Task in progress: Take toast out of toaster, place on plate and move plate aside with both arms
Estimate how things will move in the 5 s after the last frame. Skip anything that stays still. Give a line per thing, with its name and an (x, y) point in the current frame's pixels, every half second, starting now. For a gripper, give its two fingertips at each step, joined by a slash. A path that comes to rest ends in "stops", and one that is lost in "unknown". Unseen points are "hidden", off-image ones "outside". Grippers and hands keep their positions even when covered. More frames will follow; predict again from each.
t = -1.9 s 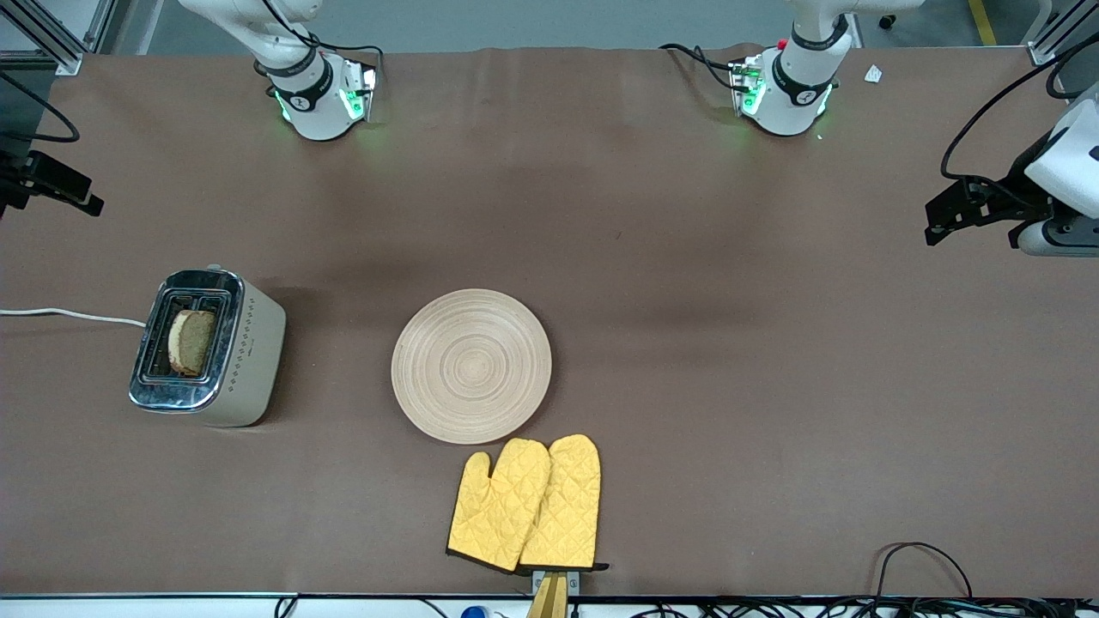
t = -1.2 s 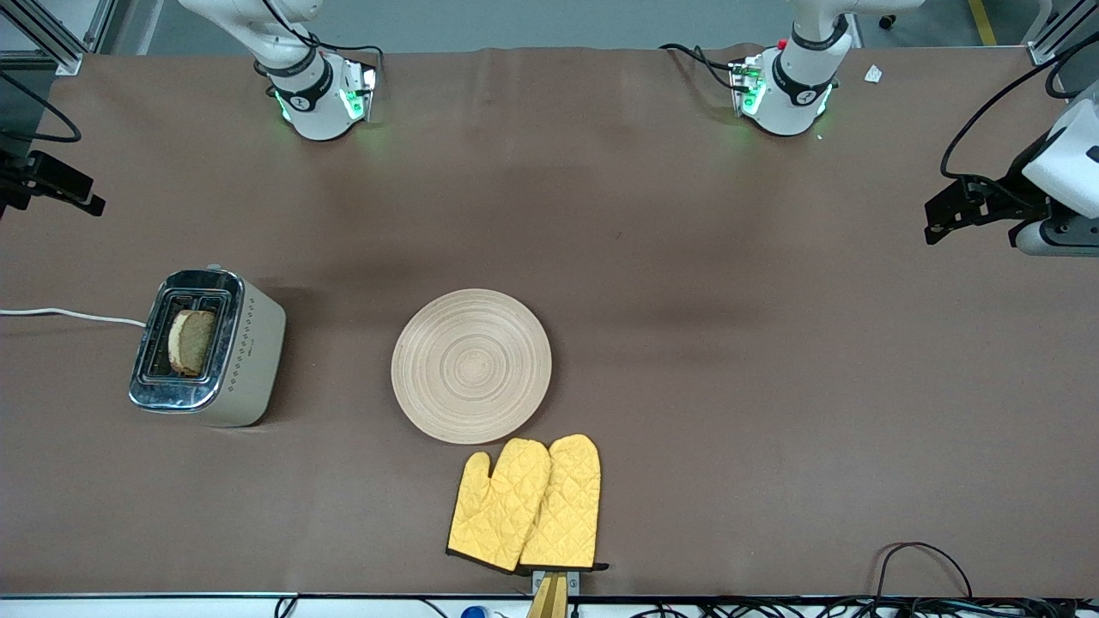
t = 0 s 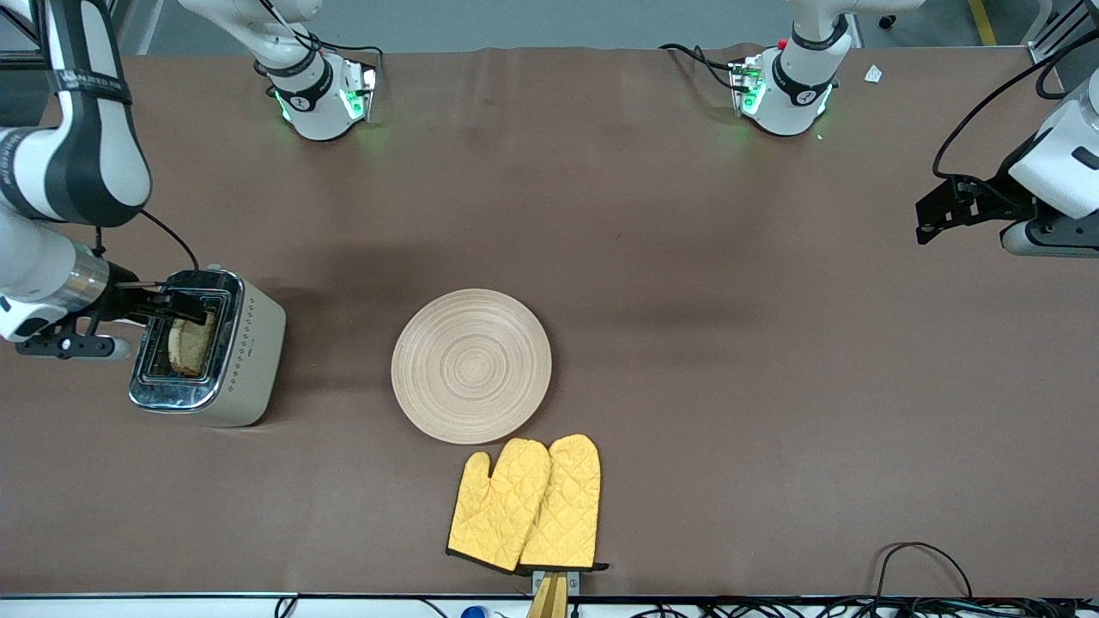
slice of toast: (191, 343) (188, 339) (185, 335) (250, 326) (355, 316) (437, 332) (485, 355) (454, 361) (434, 365) stops
robot's left gripper: (922, 238)/(999, 241) (922, 238)/(998, 242) (922, 239)/(999, 242) (925, 239)/(1001, 242) (925, 240)/(1001, 243) (925, 241)/(1000, 244) (925, 241)/(1001, 244) (925, 241)/(1001, 244) (904, 249)/(975, 253) (785, 291)/(832, 296) (668, 338)/(700, 334)
robot's right gripper: (145, 318)/(199, 319) (152, 335)/(199, 335) (174, 339)/(183, 340) (157, 289)/(163, 290) (308, 293)/(313, 293) (460, 319)/(464, 320) (462, 354)/(466, 355) (394, 363)/(398, 363) (395, 359)/(404, 360) (354, 348)/(392, 352) (218, 321)/(272, 321)

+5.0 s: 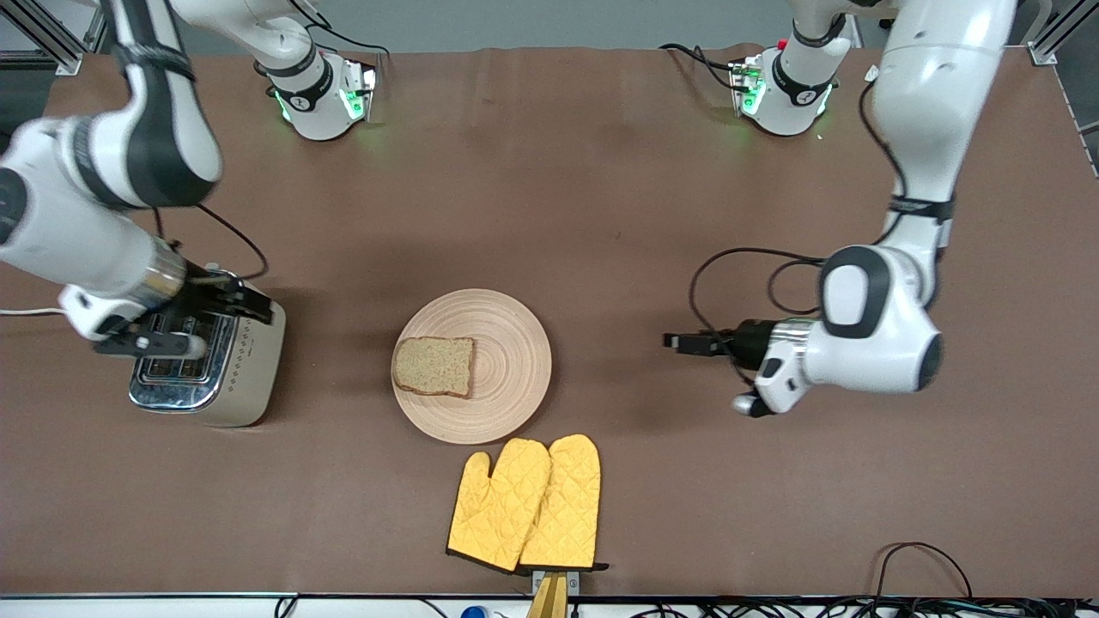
slice of toast: (434, 366) (434, 366) (434, 366) (434, 366) (434, 367) (431, 372) (442, 373) (530, 355) (675, 358) (739, 352) (747, 352)
round wooden plate: (470, 366) (470, 366) (470, 366) (470, 366) (469, 367) (466, 372) (477, 374) (566, 360) (716, 364) (780, 356) (786, 355)
robot's left gripper: (664, 339)/(697, 335) (556, 336)/(588, 330) (534, 344)/(562, 335) (524, 347)/(550, 339) (523, 345)/(534, 342) (522, 346)/(526, 345) (525, 358)/(528, 358) (622, 355)/(624, 356) (788, 357)/(789, 358) (847, 348)/(847, 349) (849, 345)/(850, 346)
robot's right gripper: (214, 319)/(268, 319) (72, 263)/(140, 264) (9, 200)/(85, 203) (20, 183)/(94, 185) (27, 186)/(101, 187) stops

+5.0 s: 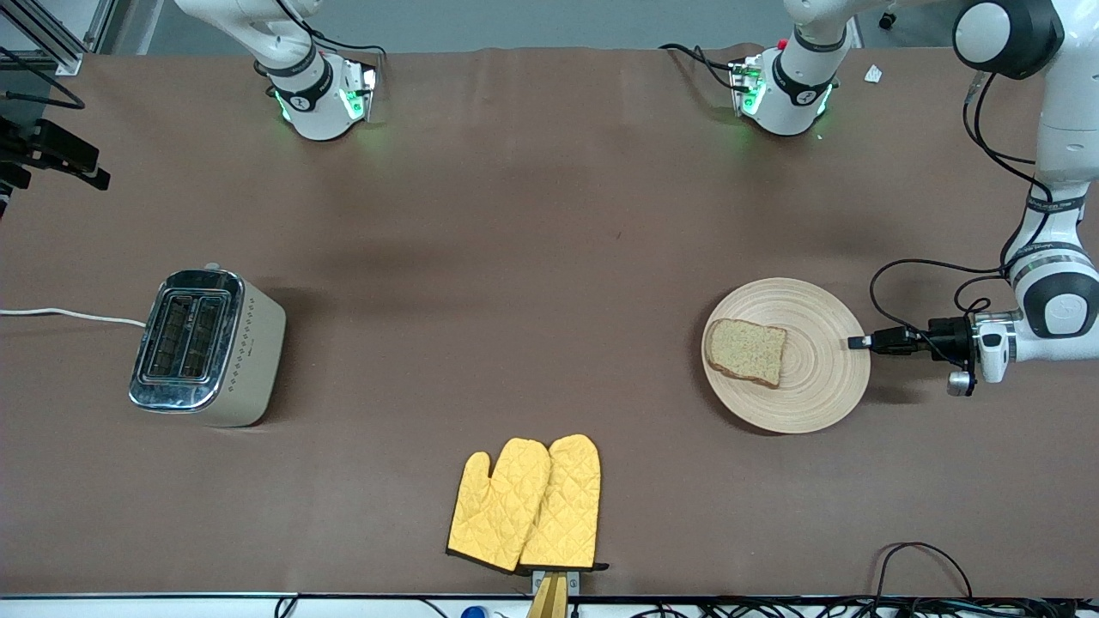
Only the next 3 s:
robot's left gripper: (849, 344)/(850, 346) (872, 336)/(878, 345) (951, 335)/(980, 349) (911, 305)/(966, 318) (864, 244)/(932, 251) (889, 244)/(963, 249) (895, 249)/(969, 253)

